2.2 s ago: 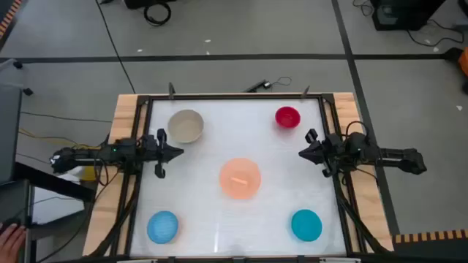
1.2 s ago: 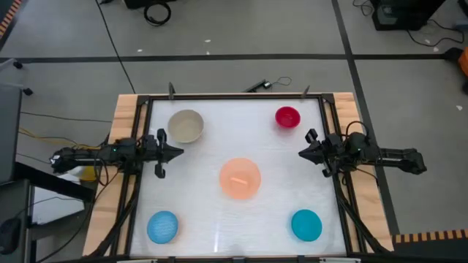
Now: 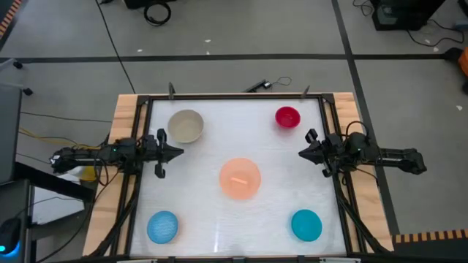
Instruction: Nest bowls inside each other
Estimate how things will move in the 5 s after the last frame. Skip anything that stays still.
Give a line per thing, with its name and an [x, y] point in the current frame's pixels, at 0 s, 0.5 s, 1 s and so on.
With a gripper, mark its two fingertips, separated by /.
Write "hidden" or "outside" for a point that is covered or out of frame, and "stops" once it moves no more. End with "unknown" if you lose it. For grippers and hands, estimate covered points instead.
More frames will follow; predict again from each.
robot's left gripper: [184, 151]/[184, 152] [183, 150]/[183, 152] [183, 149]/[183, 150] [182, 146]/[182, 147] [179, 140]/[179, 141] [164, 110]/[168, 117] [181, 107]/[185, 118] [180, 107]/[185, 118] [179, 121]/[184, 130] [169, 122]/[175, 130] [164, 124]/[170, 132]
robot's right gripper: [300, 154]/[299, 152] [300, 154]/[299, 152] [301, 138]/[301, 137] [299, 125]/[299, 125] [293, 129]/[293, 129] [302, 106]/[304, 103] [292, 111]/[297, 105] [291, 112]/[296, 106] [253, 112]/[258, 108] [219, 123]/[224, 121] [202, 124]/[208, 123]

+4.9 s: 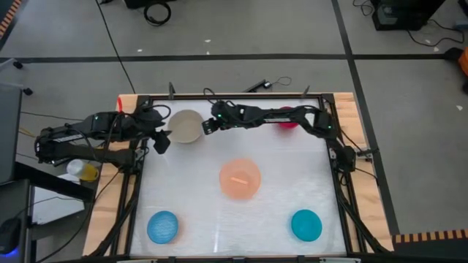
beige bowl: [186, 126] [184, 127] [209, 146] [232, 165] [238, 181] stops
teal bowl: [306, 225] [306, 225] [306, 225] [306, 225] [306, 225] [306, 225] [306, 225] [304, 226] [289, 217] [250, 187] [236, 182]
robot's left gripper: [165, 124]/[172, 131] [162, 125]/[168, 133] [162, 126]/[168, 133] [165, 119]/[172, 126] [166, 119]/[173, 127] [168, 121]/[174, 128] [181, 116]/[186, 125] [194, 129]/[199, 137] [197, 139]/[202, 147] [188, 144]/[193, 152] [184, 154]/[189, 161]
robot's right gripper: [206, 125]/[212, 123] [197, 128]/[202, 127] [210, 122]/[210, 122] [238, 150]/[238, 150] [242, 162]/[244, 158] [273, 147]/[280, 141] [311, 201]/[312, 192] [308, 211]/[310, 203] [296, 207]/[296, 207] [249, 168]/[250, 168] [240, 175]/[241, 173]

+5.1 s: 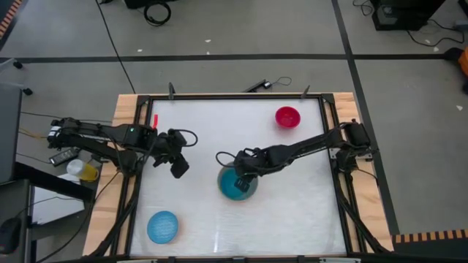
robot's left gripper: [182, 155]/[188, 163] [173, 167]/[177, 176] [162, 189]/[166, 198] [164, 193]/[169, 201] [169, 191]/[173, 199] [167, 198]/[172, 206] [158, 211]/[163, 218] [149, 180]/[153, 189] [148, 178]/[152, 187] [150, 198]/[154, 207] [149, 213]/[152, 221]
robot's right gripper: [240, 174]/[242, 171] [249, 163]/[254, 158] [251, 175]/[254, 168] [233, 181]/[236, 175] [224, 180]/[226, 173] [219, 191]/[222, 184] [189, 204]/[191, 197] [170, 212]/[172, 201] [173, 215]/[174, 202] [174, 214]/[178, 204] [178, 198]/[182, 187]

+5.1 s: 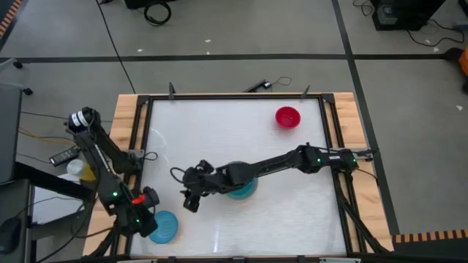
light blue bowl: [162, 227] [164, 227] [183, 211] [220, 182] [235, 177] [236, 177] [236, 177] [236, 177] [236, 177] hidden hidden
red bowl: [287, 118] [287, 118] [287, 118] [287, 118] [287, 118] [287, 118] [287, 118] [279, 125] [256, 151] [246, 163] [240, 171]
robot's left gripper: [150, 214]/[153, 221] [159, 221]/[160, 221] [175, 207]/[175, 207] [218, 163]/[218, 163] [230, 169]/[230, 169] [229, 161]/[233, 167] [229, 155]/[234, 163] [230, 154]/[234, 162] [226, 133]/[232, 141] [223, 124]/[229, 132] [219, 128]/[225, 137]
robot's right gripper: [180, 193]/[185, 182] [205, 172]/[210, 161] [244, 166]/[251, 157] [273, 163]/[281, 156] [287, 142]/[296, 137] [294, 123]/[304, 121] [292, 121]/[300, 120] [289, 122]/[290, 121] [262, 147]/[263, 146] [245, 164]/[246, 164] [240, 166]/[244, 161]

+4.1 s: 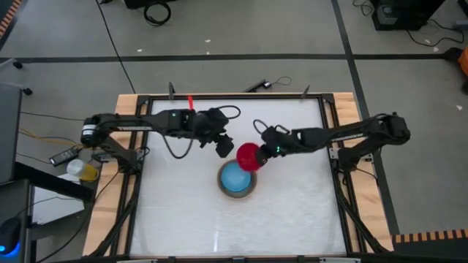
red bowl: [250, 157] [245, 165] [239, 173] [235, 179] stops
robot's left gripper: [226, 131]/[232, 139] [223, 125]/[229, 134] [216, 129]/[222, 138] [195, 146]/[197, 151] [191, 158]/[191, 158] [180, 160]/[180, 160] stops
robot's right gripper: [256, 151]/[257, 151] [243, 167]/[244, 166] [243, 159]/[248, 154] [284, 145]/[284, 139] [306, 146]/[306, 146] [305, 155]/[305, 155] [295, 158]/[295, 158] stops

